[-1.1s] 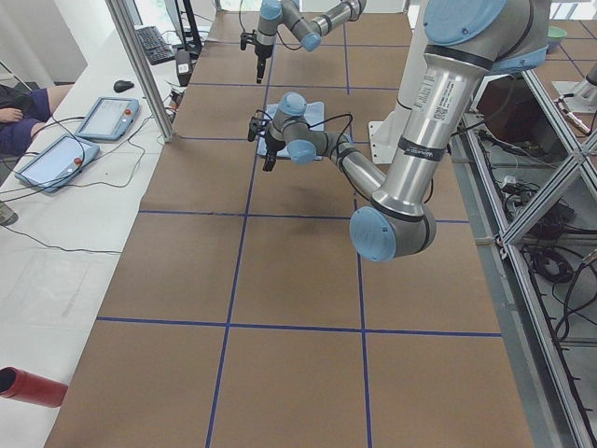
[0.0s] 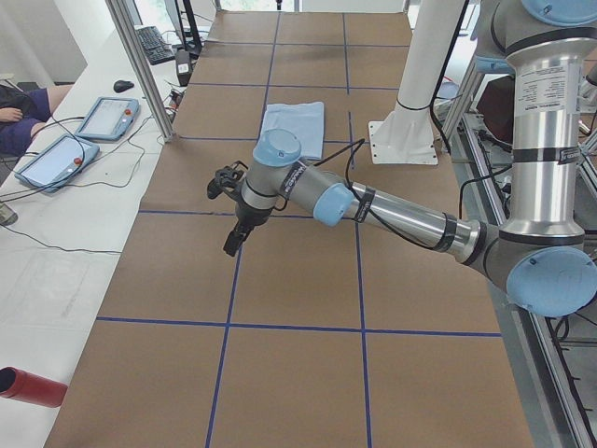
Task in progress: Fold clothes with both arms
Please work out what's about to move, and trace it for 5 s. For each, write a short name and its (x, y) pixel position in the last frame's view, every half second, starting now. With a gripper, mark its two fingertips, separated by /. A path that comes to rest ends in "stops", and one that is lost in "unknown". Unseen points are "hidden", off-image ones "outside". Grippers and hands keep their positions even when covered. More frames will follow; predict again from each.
robot's left gripper: (231, 253)/(249, 229) (253, 302)/(266, 272) (268, 318)/(276, 285) (267, 317)/(276, 285) (272, 319)/(279, 286) stops
robot's right gripper: (280, 11)/(278, 4) (297, 14)/(296, 7) (303, 13)/(302, 5) stops

